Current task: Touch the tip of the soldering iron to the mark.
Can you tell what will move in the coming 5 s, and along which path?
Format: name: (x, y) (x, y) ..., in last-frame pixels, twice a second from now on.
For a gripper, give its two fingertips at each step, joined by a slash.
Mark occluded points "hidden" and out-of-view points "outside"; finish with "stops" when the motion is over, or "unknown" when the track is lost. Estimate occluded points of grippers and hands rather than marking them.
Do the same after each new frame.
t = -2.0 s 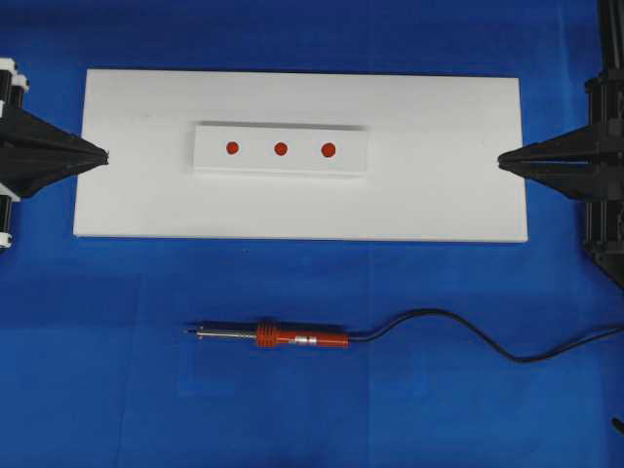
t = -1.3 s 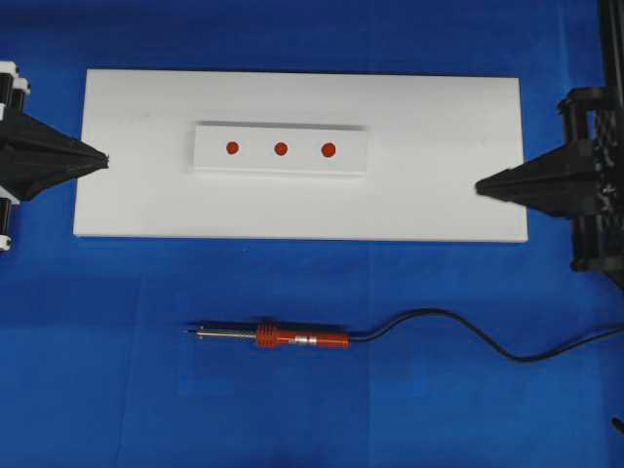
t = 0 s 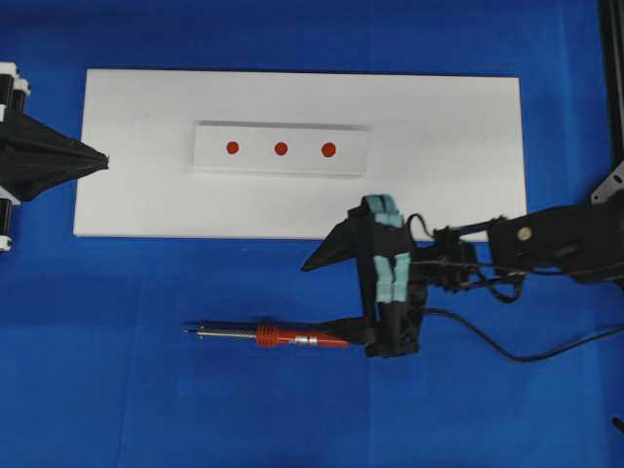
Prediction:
red-handled soldering iron: (273, 336) (273, 336) (273, 335) (281, 330) (290, 324) (300, 318) (303, 260) (310, 171) (316, 127) (321, 127) (330, 135)
robot's right gripper: (311, 334)/(310, 269) (287, 360)/(291, 302) (285, 354)/(290, 318) (287, 339)/(288, 331) (290, 333)/(290, 325) (319, 325)/(318, 315) (322, 289)/(321, 280) (327, 164)/(329, 155) (333, 129)/(334, 120) (348, 140)/(349, 132) (356, 144)/(357, 135)

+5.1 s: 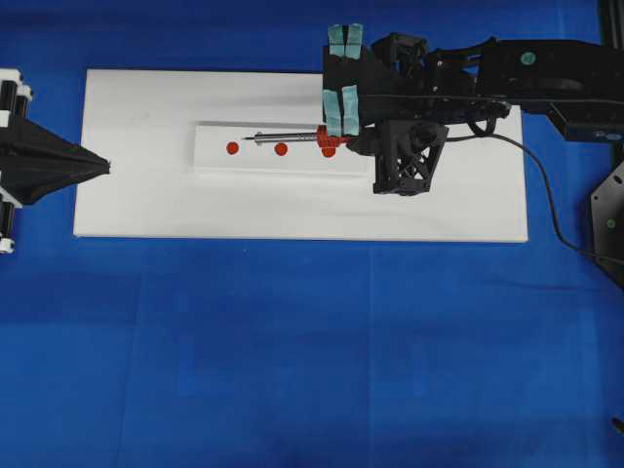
red-handled soldering iron: (331, 137) (331, 137) (331, 137) (322, 141) (316, 142) (316, 143) (316, 143) (316, 143) (314, 134) (310, 110) (319, 98)
robot's right gripper: (356, 144)/(357, 136) (356, 144)/(357, 135) (355, 144)/(357, 135) (341, 147)/(342, 139) (336, 149)/(338, 142) (336, 150)/(337, 142) (336, 150)/(337, 142) (336, 149)/(337, 142) (336, 149)/(337, 142) (335, 115)/(336, 107) (336, 104)/(338, 95)

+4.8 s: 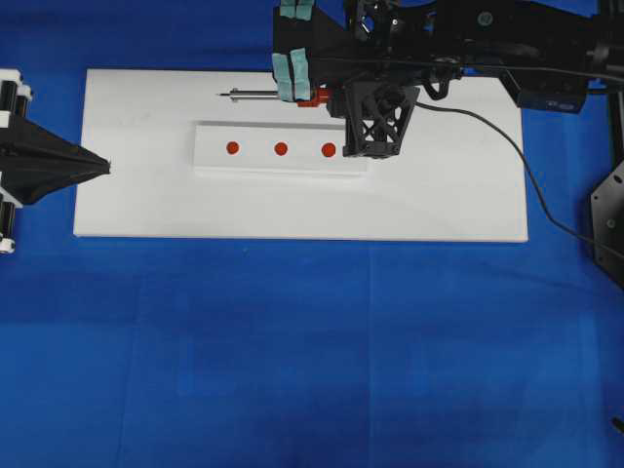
red-handled soldering iron: (312, 97) (331, 101) (370, 110) (385, 114) (385, 114) (382, 120) (370, 134) (365, 142) stops
robot's right gripper: (336, 104)/(338, 95) (354, 108)/(355, 99) (403, 121)/(404, 112) (405, 121)/(406, 113) (404, 122)/(406, 113) (401, 125)/(402, 117) (384, 141)/(386, 133) (379, 152)/(380, 144) stops

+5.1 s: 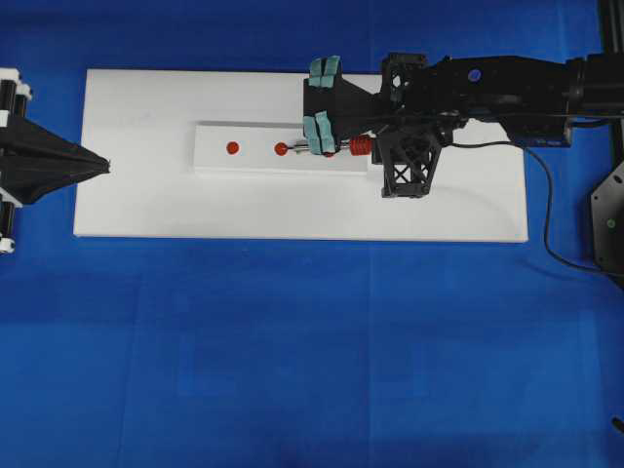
red-handled soldering iron: (364, 145) (367, 141) (372, 105) (385, 103) (417, 109) (439, 111) (438, 113) (428, 126) (414, 143) (410, 149) (410, 150)
robot's right gripper: (380, 153)/(381, 145) (384, 149)/(385, 141) (391, 110)/(392, 101) (392, 109)/(393, 99) (437, 118)/(438, 109) (452, 119)/(454, 110) (452, 119)/(453, 110) (445, 130)/(446, 122) (431, 153)/(432, 145) (427, 158)/(428, 150) (427, 158)/(428, 150)

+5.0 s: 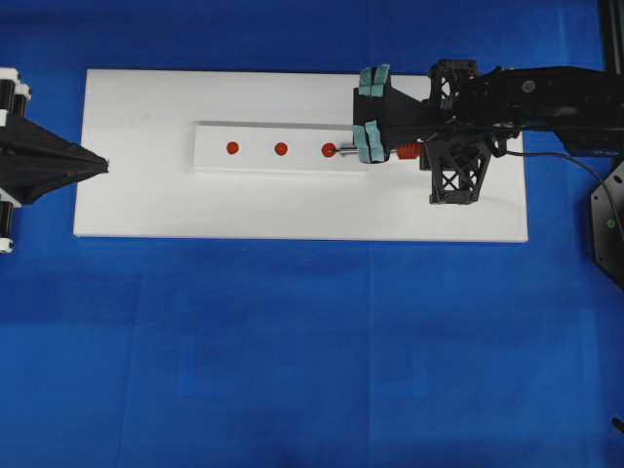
red-handled soldering iron: (409, 150) (412, 145) (414, 140) (418, 132) (426, 113) (425, 149) (416, 257) (365, 272) (313, 288) (273, 307) (270, 335)
robot's right gripper: (427, 158)/(428, 150) (427, 158)/(428, 150) (427, 158)/(428, 150) (435, 137)/(437, 129) (443, 120)/(445, 111) (442, 154)/(444, 145) (446, 280)/(448, 270) (419, 304)/(421, 294) (317, 301)/(318, 292) (287, 310)/(287, 301) (284, 343)/(284, 335)

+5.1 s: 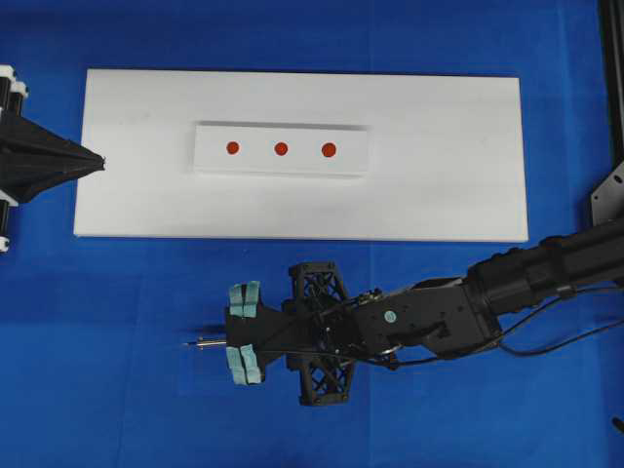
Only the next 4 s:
robot's right gripper: (284, 346)/(285, 337) (284, 347)/(284, 339) (280, 374)/(284, 312) (295, 357)/(299, 290) (284, 273)/(295, 208) (289, 175)/(307, 112) (425, 165)/(441, 97) (527, 173)/(536, 107) (523, 194)/(528, 131)

